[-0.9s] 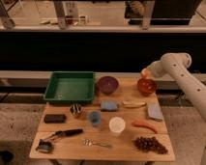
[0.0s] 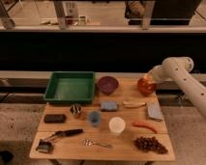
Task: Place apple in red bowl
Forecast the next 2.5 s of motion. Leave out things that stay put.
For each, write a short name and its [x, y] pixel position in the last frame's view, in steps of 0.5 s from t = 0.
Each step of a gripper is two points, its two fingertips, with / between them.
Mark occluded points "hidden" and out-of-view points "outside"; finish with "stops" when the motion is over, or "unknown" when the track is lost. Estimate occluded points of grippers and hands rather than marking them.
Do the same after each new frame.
red-yellow apple: [148, 79] [150, 80] [149, 79] [148, 80] [147, 84] [146, 87]
robot's right gripper: [145, 77]/[145, 75] [148, 78]/[147, 77] [148, 82]/[146, 73] [149, 86]/[144, 68] [148, 86]/[144, 67] [148, 83]/[143, 65]

